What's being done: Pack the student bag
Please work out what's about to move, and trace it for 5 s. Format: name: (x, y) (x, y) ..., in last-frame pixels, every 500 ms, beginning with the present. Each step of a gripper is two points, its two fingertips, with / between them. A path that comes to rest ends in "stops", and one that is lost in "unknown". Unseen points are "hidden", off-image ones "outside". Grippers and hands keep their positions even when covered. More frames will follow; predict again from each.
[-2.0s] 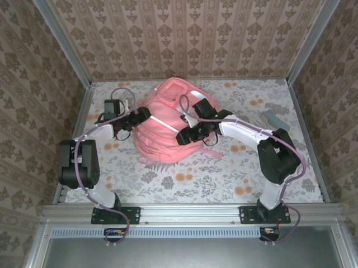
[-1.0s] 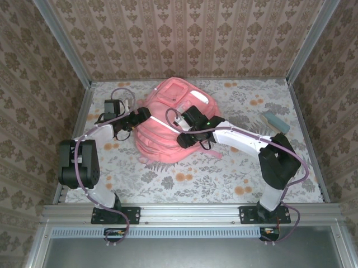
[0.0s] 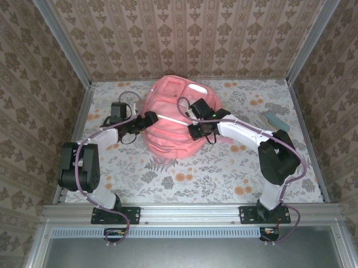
pink backpack: (181, 117) (187, 123) (187, 123) (187, 123) (186, 123) (186, 122) (185, 121) (185, 121) (186, 122) (190, 124) (190, 121)
robot's left gripper: (148, 126)/(158, 119) (155, 128)/(164, 122) (151, 127)/(164, 121) (155, 133)/(169, 131) (180, 141)/(191, 142) (186, 143)/(194, 144) (185, 143)/(190, 143) (186, 143)/(186, 143) (170, 140)/(170, 140) (184, 140)/(184, 140) (189, 140)/(189, 140)
robot's right gripper: (193, 133)/(194, 133) (190, 143)/(191, 143) (190, 143)/(191, 143) (189, 134)/(200, 135) (195, 127)/(202, 131) (194, 126)/(195, 127) (193, 127)/(194, 127) (194, 127)/(194, 127) (199, 124)/(200, 125) (200, 126)/(207, 134) (204, 131)/(205, 133)

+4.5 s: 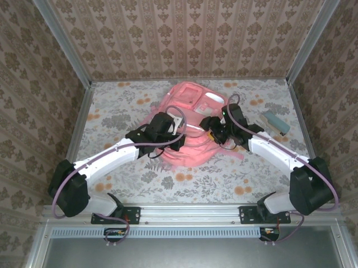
pink backpack: (190, 124) (190, 121) (191, 118) stops
blue and beige pencil case: (275, 123) (275, 123) (275, 123) (275, 123) (275, 123) (275, 123) (275, 123) (275, 123) (273, 125) (264, 132) (249, 144)
robot's left gripper: (184, 139)/(184, 139) (189, 140)/(189, 140) (166, 133)/(166, 133) (160, 126)/(160, 126) (167, 128)/(167, 128) (163, 131)/(173, 135) (156, 118)/(173, 123) (153, 119)/(171, 124) (152, 119)/(170, 123) stops
robot's right gripper: (200, 126)/(207, 134) (204, 131)/(205, 133) (210, 128)/(211, 129) (207, 122)/(208, 123) (211, 119)/(213, 120) (219, 110)/(234, 116) (256, 103)/(274, 111) (260, 108)/(280, 110) (262, 119)/(276, 119) (262, 123)/(268, 123) (245, 138)/(254, 139)

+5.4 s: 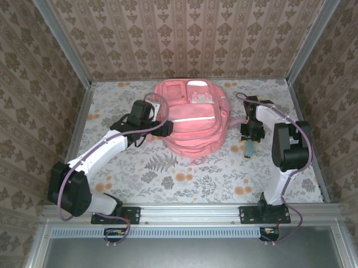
blue and beige pencil case: (248, 145) (245, 134) (241, 138) (240, 136) (239, 135) (234, 132) (222, 126) (210, 120) (203, 118) (198, 118) (196, 119)
robot's left gripper: (151, 122)/(169, 126) (175, 116)/(189, 127) (190, 121)/(197, 133) (190, 120)/(194, 127) (190, 122)/(193, 130) (191, 120)/(191, 121) (194, 110)/(195, 110) stops
robot's right gripper: (246, 141)/(252, 142) (243, 126)/(250, 128) (239, 130)/(245, 132) (238, 128)/(244, 130) (238, 128)/(243, 130) (238, 127)/(243, 130) (230, 124)/(234, 128) (212, 114)/(214, 118) (208, 112)/(209, 118) (199, 109)/(200, 114) (202, 112)/(205, 121)

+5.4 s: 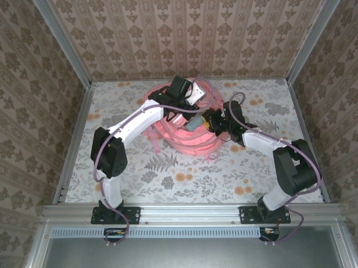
robot's right gripper: (202, 116)/(204, 121) (195, 113)/(196, 116) (196, 113)/(197, 116) (195, 115)/(198, 123) (196, 114)/(198, 122) (195, 115)/(196, 118) (200, 112)/(200, 115) (200, 108)/(200, 111) (204, 116)/(208, 123) (195, 122)/(200, 127) (192, 123)/(200, 130)

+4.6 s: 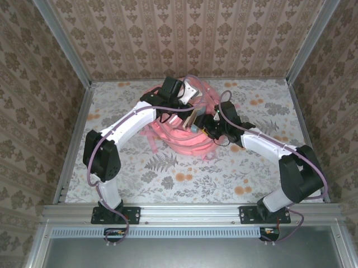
robot's left gripper: (191, 110)/(192, 110) (191, 112)/(192, 112) (191, 113)/(192, 113) (191, 112)/(192, 112) (191, 111)/(192, 111) (192, 109)/(192, 110) (194, 111)/(194, 111) (193, 111)/(193, 111) (185, 105)/(193, 108) (161, 123)/(169, 119) (166, 122)/(172, 118)
robot's right gripper: (195, 123)/(201, 129) (191, 123)/(200, 130) (193, 126)/(197, 129) (194, 121)/(197, 125) (192, 117)/(194, 121) (191, 112)/(196, 121) (196, 115)/(200, 122) (194, 116)/(196, 119) (207, 123)/(210, 129) (200, 118)/(210, 126) (198, 125)/(204, 130)

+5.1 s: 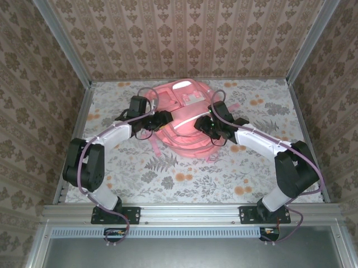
robot's left gripper: (167, 123)/(173, 119) (164, 124)/(169, 120) (140, 131)/(148, 124) (138, 135)/(147, 127) (139, 135)/(148, 127) (142, 134)/(151, 126) (150, 132)/(158, 125) (162, 127)/(167, 122) (168, 124)/(170, 122) (168, 122)/(168, 122) (162, 120)/(165, 117)
robot's right gripper: (197, 125)/(205, 130) (186, 136)/(197, 138) (173, 138)/(182, 141) (175, 133)/(183, 138) (177, 135)/(182, 138) (178, 137)/(181, 139) (178, 138)/(179, 138) (177, 137)/(177, 137) (177, 137)/(177, 137) (189, 137)/(189, 137) (186, 135)/(186, 135)

